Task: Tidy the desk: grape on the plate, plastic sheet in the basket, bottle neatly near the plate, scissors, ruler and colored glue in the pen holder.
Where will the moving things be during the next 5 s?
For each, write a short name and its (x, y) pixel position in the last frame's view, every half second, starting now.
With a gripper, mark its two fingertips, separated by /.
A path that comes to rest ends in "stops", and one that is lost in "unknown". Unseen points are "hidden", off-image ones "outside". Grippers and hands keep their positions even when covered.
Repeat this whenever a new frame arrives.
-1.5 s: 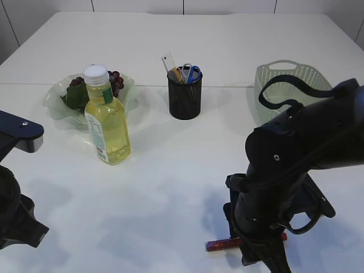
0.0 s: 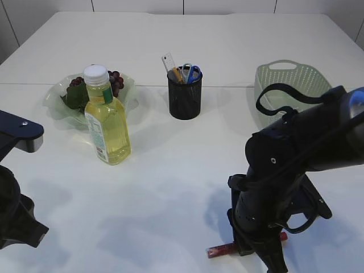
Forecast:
red glitter glue stick: (247, 245) (242, 236) (238, 227) (231, 210) (227, 135) (224, 55) (204, 36) (194, 42) (185, 52) (185, 76) (185, 82)
robot's left gripper: (21, 228)/(36, 236) (21, 228)/(36, 236) (21, 227)/(36, 236) (22, 228)/(36, 236) (24, 232)/(38, 239) (25, 234)/(39, 241) stops
robot's right gripper: (240, 243)/(244, 254) (212, 209)/(217, 216) (213, 203)/(220, 208) (229, 220)/(236, 219) (223, 142)/(229, 140) (227, 50)/(233, 48) (192, 47)/(197, 47) (184, 34)/(190, 34) (182, 49)/(191, 48) (177, 53)/(190, 51) (209, 63)/(225, 61)

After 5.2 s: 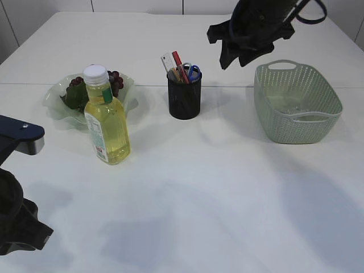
robot's left gripper: (25, 236)/(40, 243) (4, 221)/(21, 228) outside outside outside stops
robot's right gripper: (225, 65)/(242, 63) (260, 58)/(280, 54) (313, 94)/(337, 89) outside outside stops

